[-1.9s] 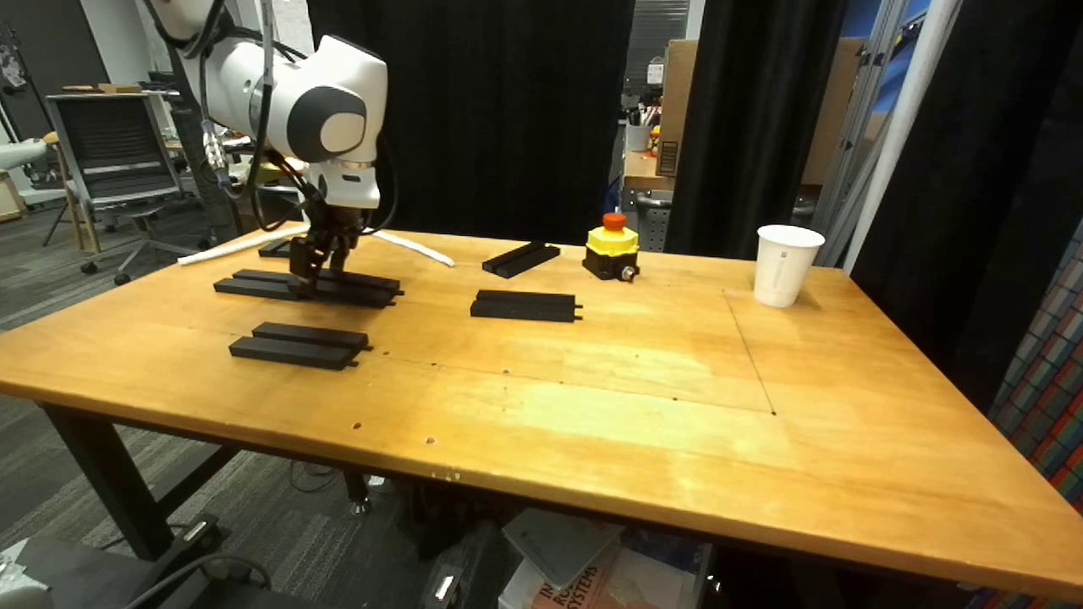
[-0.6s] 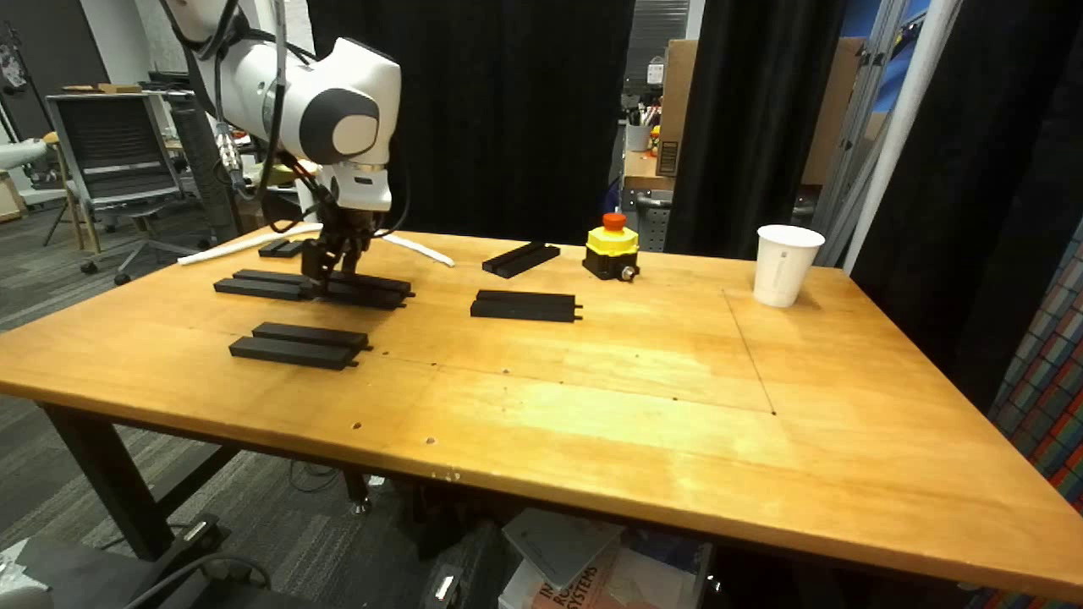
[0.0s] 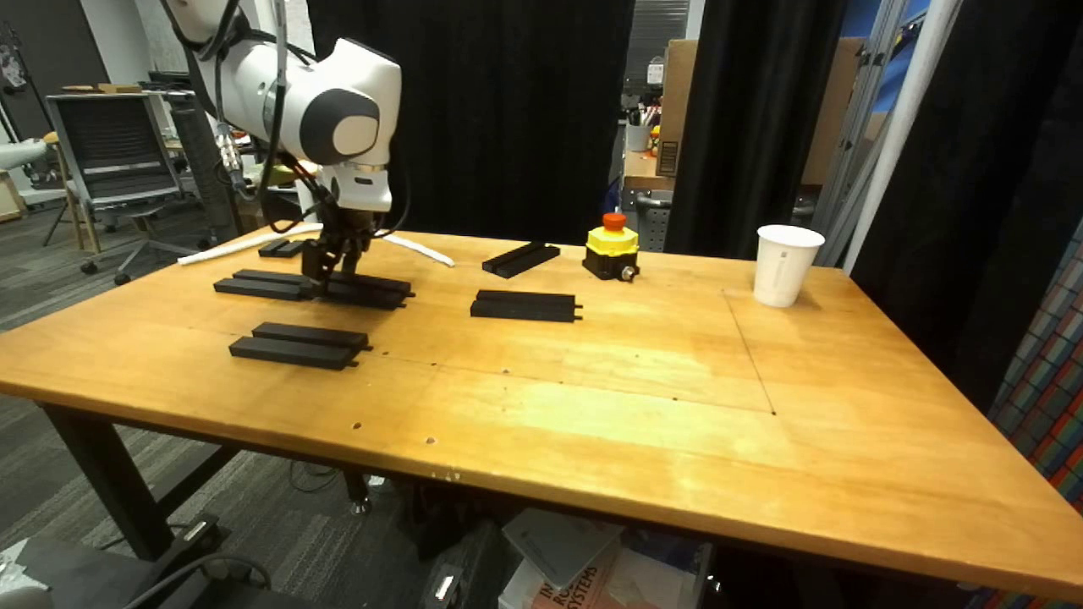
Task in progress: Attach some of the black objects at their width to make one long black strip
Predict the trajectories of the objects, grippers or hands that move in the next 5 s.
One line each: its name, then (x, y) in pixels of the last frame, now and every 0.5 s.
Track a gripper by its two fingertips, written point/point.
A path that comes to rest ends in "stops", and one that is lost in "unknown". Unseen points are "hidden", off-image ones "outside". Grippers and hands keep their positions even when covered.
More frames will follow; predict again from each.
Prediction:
black track piece: (362, 291) (358, 290) (351, 289) (342, 289) stops
gripper: (321, 294)/(346, 277) (317, 293)/(342, 277) (309, 292)/(335, 275) (300, 291)/(327, 276) stops

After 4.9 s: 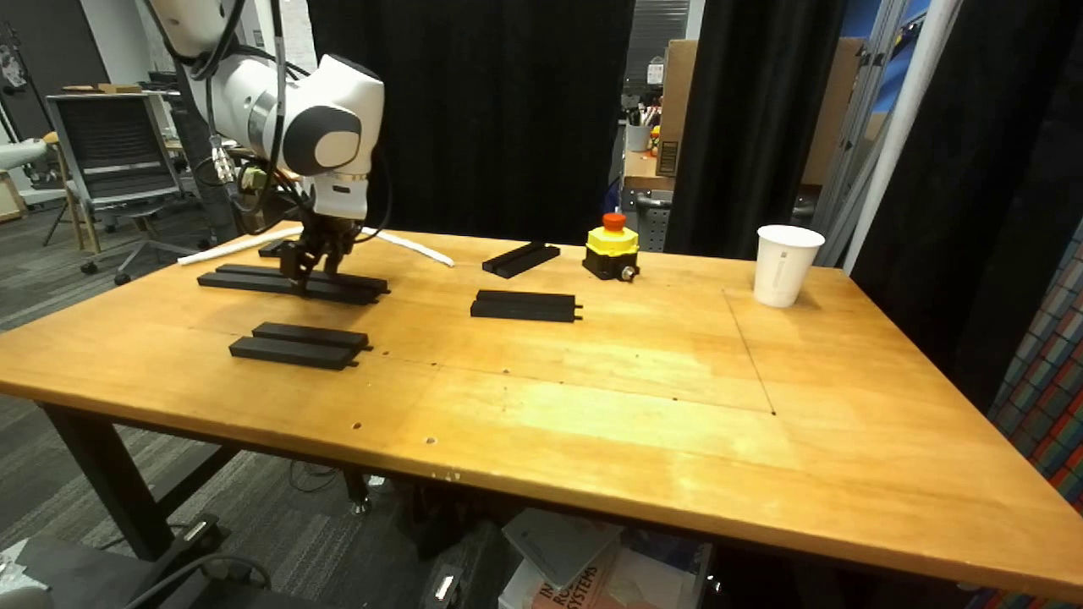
black track piece: (300, 345) (300, 345) (300, 345) (300, 345) (300, 345) (300, 345) (300, 345) (300, 345) (300, 345) (309, 346) (331, 345)
gripper: (300, 292)/(327, 278) (304, 291)/(329, 275) (306, 287)/(327, 269) (304, 285)/(321, 268) (302, 286)/(321, 270) (299, 284)/(318, 269) (289, 273)/(316, 252) (265, 226)/(302, 206) (226, 276)/(282, 260) (251, 341)/(310, 322) (321, 349)/(365, 323)

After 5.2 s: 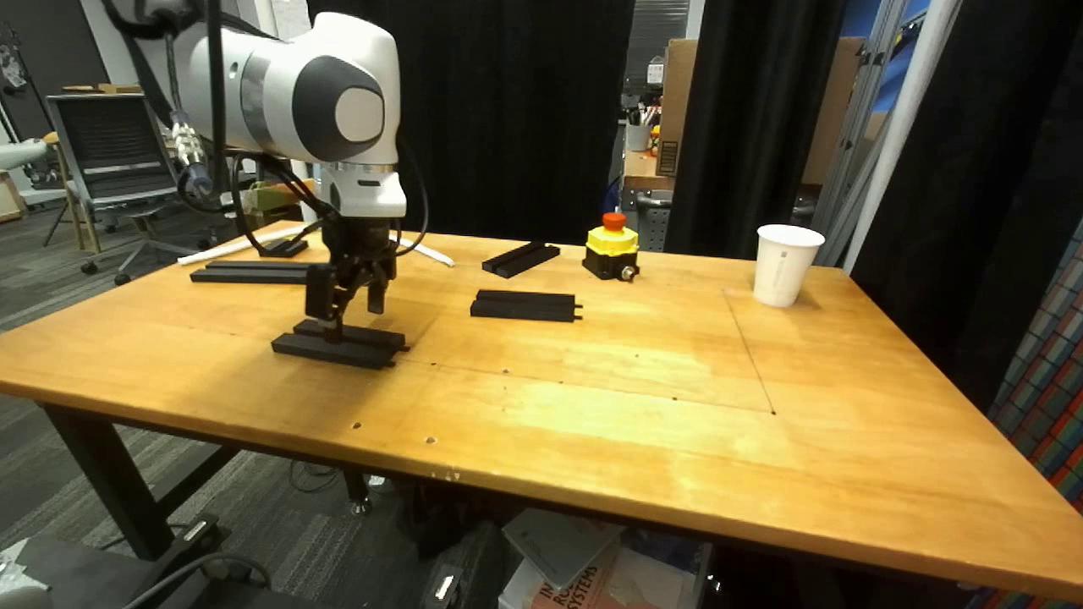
black track piece: (338, 343) (338, 345) (336, 345) (335, 345) (335, 345) (343, 345) (352, 344) (362, 343) (404, 335) (430, 281) (426, 238)
gripper: (336, 341)/(374, 313) (318, 340)/(358, 309) (298, 341)/(342, 312) (254, 337)/(303, 308) (249, 344)/(300, 316) (266, 348)/(317, 319) (314, 363)/(359, 331) (361, 361)/(389, 336) (408, 353)/(430, 326) (438, 296)/(454, 273) (436, 248)/(446, 230)

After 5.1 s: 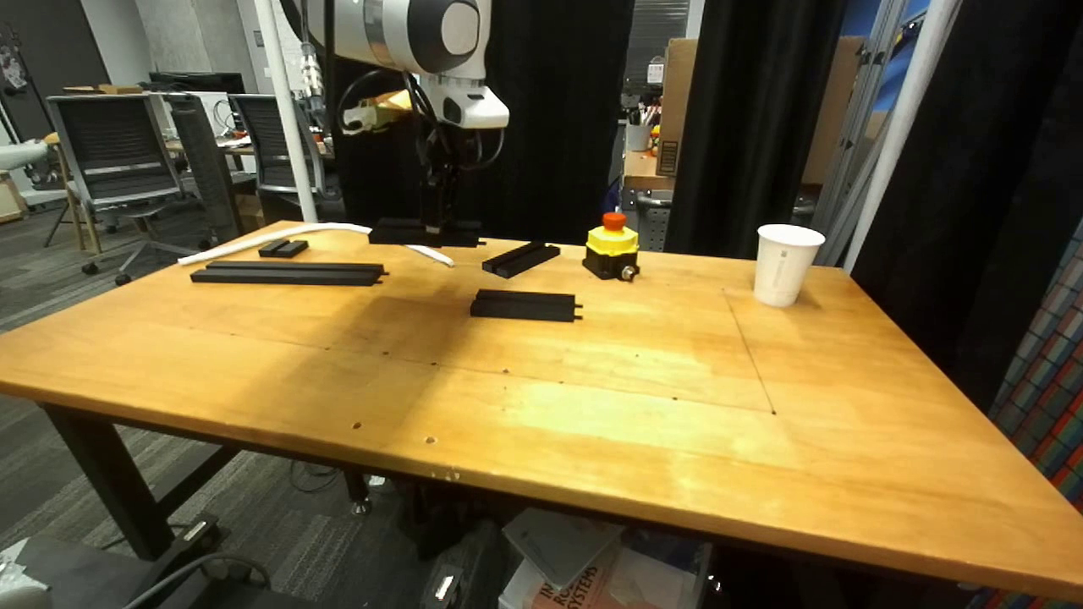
black track piece: (425, 232) (424, 233) (420, 239) (416, 249) (423, 258) (431, 263) (433, 269) (432, 271) (426, 271) (419, 273) (411, 274)
gripper: (435, 246)/(445, 228) (435, 241)/(443, 225) (429, 248)/(439, 235) (419, 258)/(431, 247) (428, 267)/(440, 257) (438, 270)/(450, 259) (440, 276)/(451, 264) (439, 279)/(449, 265) (433, 280)/(442, 265) (427, 283)/(436, 267) (416, 285)/(425, 269)

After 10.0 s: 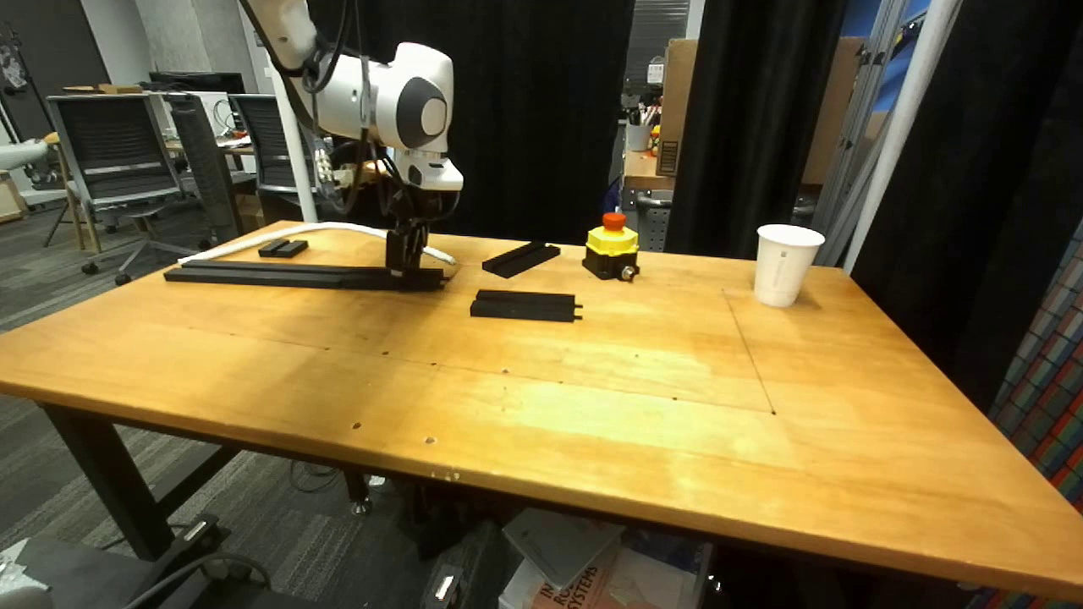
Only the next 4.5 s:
black track piece: (215, 272) (209, 272) (202, 269) (198, 269) (189, 269) stops
black track piece: (306, 276) (300, 274) (294, 270) (290, 269) (280, 270) stops
black track piece: (398, 279) (391, 276) (385, 271) (381, 269) (372, 272) stops
gripper: (399, 288)/(412, 274) (396, 285)/(408, 271) (388, 282)/(400, 266) (384, 280)/(397, 264) (373, 282)/(387, 266) (368, 282)/(382, 268) (363, 289)/(382, 270) (363, 288)/(381, 270) (372, 239)/(382, 219) (387, 184)/(372, 169)

